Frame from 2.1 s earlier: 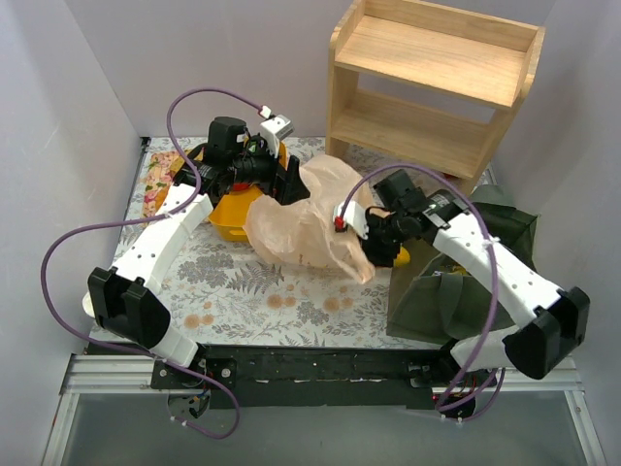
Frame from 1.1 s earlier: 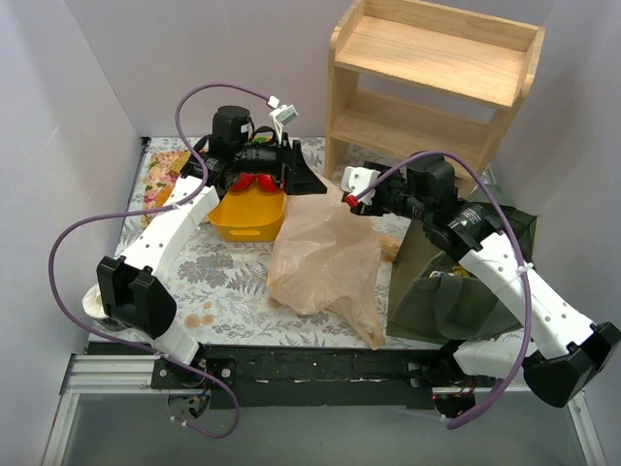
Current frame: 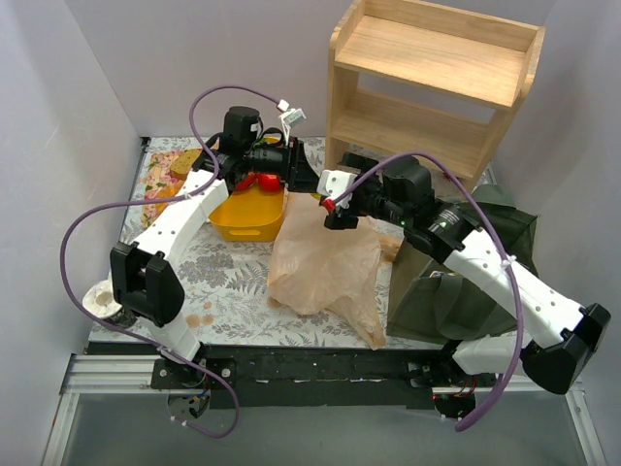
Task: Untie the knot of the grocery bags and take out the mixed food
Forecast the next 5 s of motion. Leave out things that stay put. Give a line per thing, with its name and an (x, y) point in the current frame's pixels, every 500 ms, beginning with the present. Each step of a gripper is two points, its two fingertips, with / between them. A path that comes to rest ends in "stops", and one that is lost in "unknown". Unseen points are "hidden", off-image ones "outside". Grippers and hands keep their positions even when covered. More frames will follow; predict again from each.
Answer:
beige plastic bag: (326, 254) (326, 254) (326, 254) (326, 254) (326, 254) (326, 254) (328, 260) (302, 285) (229, 292) (197, 284) (190, 276)
orange mango: (316, 193) (261, 153) (264, 195) (252, 207) (233, 216) (244, 215) stops
robot's left gripper: (323, 184)/(327, 188) (247, 154)/(259, 160) (256, 199)/(267, 201) (249, 209)/(261, 212) (233, 197)/(258, 206) (280, 174)/(301, 196) (289, 210)/(310, 227) (271, 268)/(272, 269) (183, 270)/(183, 271) (114, 209)/(138, 231) (134, 152)/(168, 170)
robot's right gripper: (326, 204)/(338, 164) (355, 202)/(375, 163) (356, 205)/(375, 168) (358, 204)/(377, 168) (351, 227)/(365, 190) (351, 226)/(366, 189) (355, 221)/(372, 185) (356, 224)/(372, 188) (354, 224)/(371, 188) (358, 209)/(378, 175) (418, 215)/(446, 187)

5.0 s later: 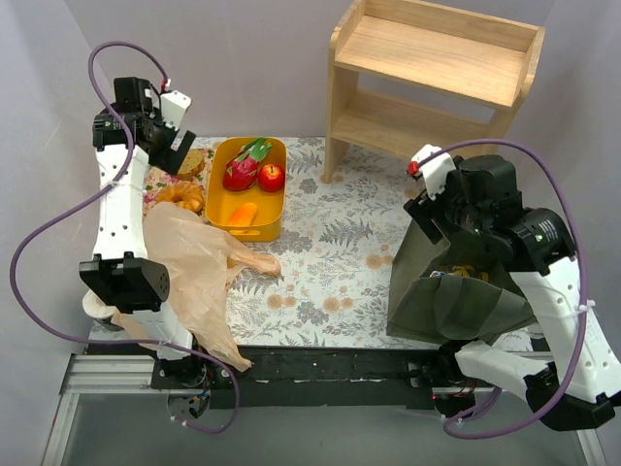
green tote bag: (460, 272) (457, 274) (401, 266) (336, 260) (337, 259) (339, 257) (341, 258) (373, 252) (378, 247) stops
orange drink bottle: (464, 272) (464, 275) hidden (326, 263) (327, 262) (330, 260) (335, 258) (357, 256) (357, 226) stops
robot's left gripper: (139, 150)/(173, 168) (210, 124)/(241, 140) (213, 127)/(243, 141) (258, 144)/(281, 163) (307, 184)/(326, 206) (310, 160)/(330, 191) (328, 197)/(329, 199) (374, 185)/(374, 186) (373, 173)/(374, 175) (371, 199)/(372, 201) (376, 186)/(377, 187)
robot's right gripper: (421, 218)/(449, 191) (408, 241)/(408, 241) (310, 238)/(310, 236) (317, 240)/(320, 214) (346, 255)/(352, 235) (363, 257)/(371, 237) (367, 265)/(375, 246) (381, 277)/(388, 258) (387, 293)/(391, 274) (385, 281)/(387, 259) (372, 245)/(372, 229)

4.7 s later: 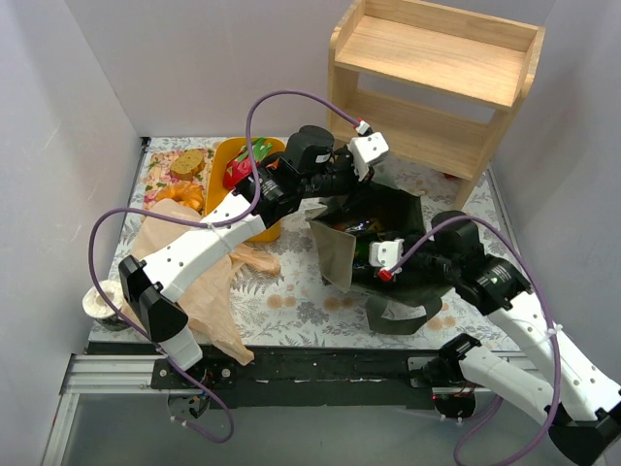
green tote bag: (378, 248) (378, 248) (377, 247) (376, 247) (375, 245) (372, 239) (372, 238) (379, 240) (376, 225) stops
orange drink bottle: (357, 228) (357, 227) (355, 229) hidden hidden hidden hidden hidden (380, 214) (369, 203) (358, 197)
blue snack packet: (367, 243) hidden hidden hidden hidden (368, 260) (372, 262) (382, 279) hidden hidden hidden
robot's left gripper: (376, 189)/(376, 191) (376, 185)/(377, 187) (375, 185)/(376, 186) (375, 184)/(376, 186) (375, 185)/(376, 187) (366, 177)/(366, 179) (363, 176)/(364, 178) (368, 171)/(374, 179) (352, 128)/(377, 153) (354, 158)/(369, 176) (369, 176)/(376, 187)
robot's right gripper: (377, 257)/(378, 237) (374, 245)/(375, 229) (373, 247)/(374, 234) (340, 257)/(339, 242) (345, 239)/(344, 221) (348, 240)/(344, 220) (345, 229)/(345, 228) (360, 243)/(358, 232) (373, 223)/(374, 208) (360, 215)/(358, 209) (349, 212)/(346, 207)

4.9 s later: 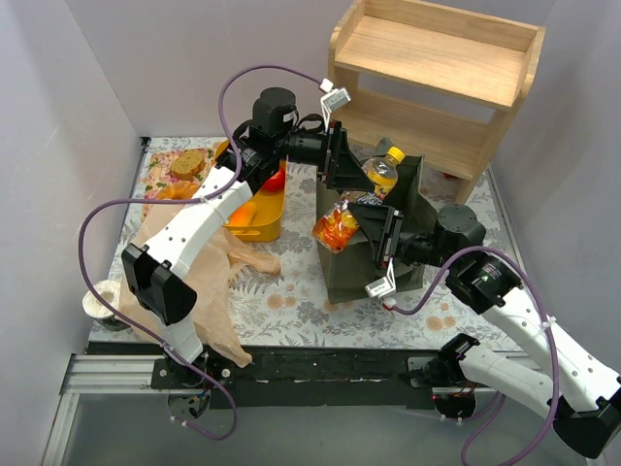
orange drink bottle: (358, 200) (360, 176) (363, 146) (380, 78) (378, 104) (374, 104) (378, 113) (377, 118) (371, 120) (366, 126) (411, 76)
robot's left gripper: (368, 175)/(375, 186) (379, 186)/(381, 190) (387, 123)/(389, 136) (388, 41)/(402, 63) (385, 76)/(400, 94) (377, 71)/(394, 90) (386, 82)/(402, 103) (385, 88)/(402, 108) (373, 89)/(391, 109) (370, 96)/(389, 119) (343, 75)/(381, 118)
robot's right gripper: (350, 211)/(347, 206) (348, 215)/(344, 207) (394, 256)/(399, 237) (398, 211)/(420, 182) (392, 94)/(440, 65) (373, 73)/(415, 56) (367, 77)/(401, 60) (368, 88)/(399, 73) (361, 104)/(389, 88) (363, 110)/(374, 101) (403, 67)/(418, 56)

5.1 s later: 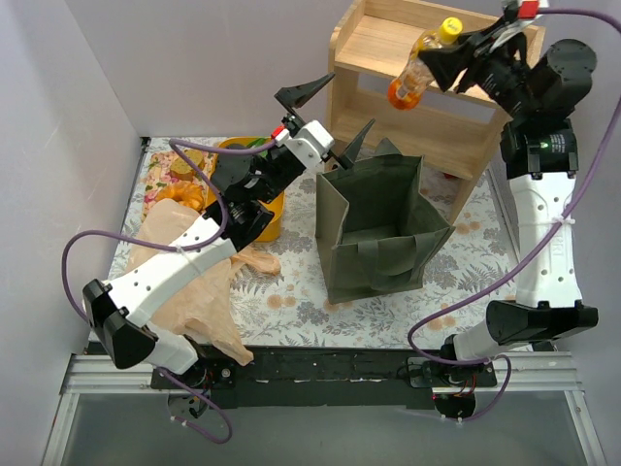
green tote bag: (376, 225) (376, 225) (376, 225) (376, 225) (376, 225) (376, 225) (376, 225) (378, 226) (379, 228) (389, 260) (402, 291)
orange drink bottle: (422, 64) (474, 24) (493, 31) (497, 25) stops
robot's left gripper: (335, 74)/(375, 117) (336, 93)/(372, 135) (337, 102)/(372, 143) (337, 103)/(372, 144) (339, 107)/(372, 147) (340, 115)/(371, 155) (345, 138)/(370, 178) (345, 128)/(369, 158) (364, 171)/(366, 173) (383, 188)/(383, 190) (388, 244)/(389, 246)
robot's right gripper: (422, 48)/(440, 37) outside (497, 6)/(523, 3) outside outside outside (493, 63)/(542, 62) (433, 160)/(468, 135) (372, 211)/(387, 178) (379, 261)/(382, 249) (398, 296)/(400, 277)

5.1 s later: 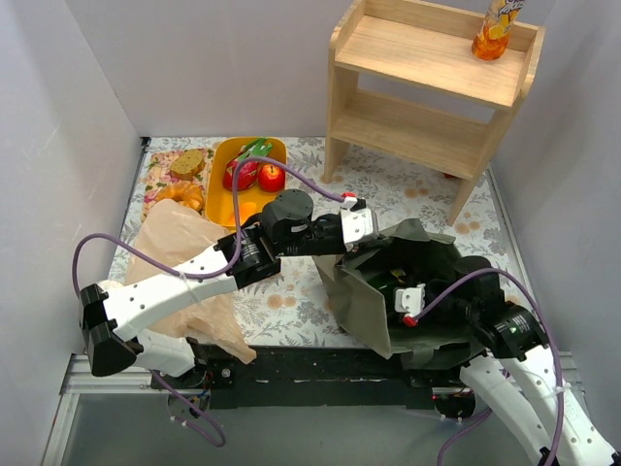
green tote bag: (404, 293) (407, 289) (411, 289) (411, 288) (410, 286) (410, 267) (403, 240) (400, 229) stops
blue snack packet: hidden hidden hidden hidden hidden (408, 261) (399, 204) (391, 160) (383, 129) (376, 100) (381, 109)
robot's left gripper: (389, 241)/(390, 243) (399, 228)/(399, 230) (409, 221)/(410, 224) (409, 220)/(410, 223) (409, 214)/(409, 217) (403, 165)/(415, 197) (345, 81)/(372, 117) (351, 147)/(369, 181) (360, 143)/(365, 151) (345, 102)/(346, 103) (349, 122)/(350, 123)
robot's right gripper: (397, 298)/(398, 277) (402, 306)/(397, 279) (401, 311)/(396, 285) (399, 322)/(391, 289) (395, 312)/(390, 293) (415, 241)/(415, 241) (406, 168)/(406, 168) (401, 119)/(401, 119) (392, 117)/(392, 117) (403, 122)/(437, 90) (436, 123)/(475, 97)

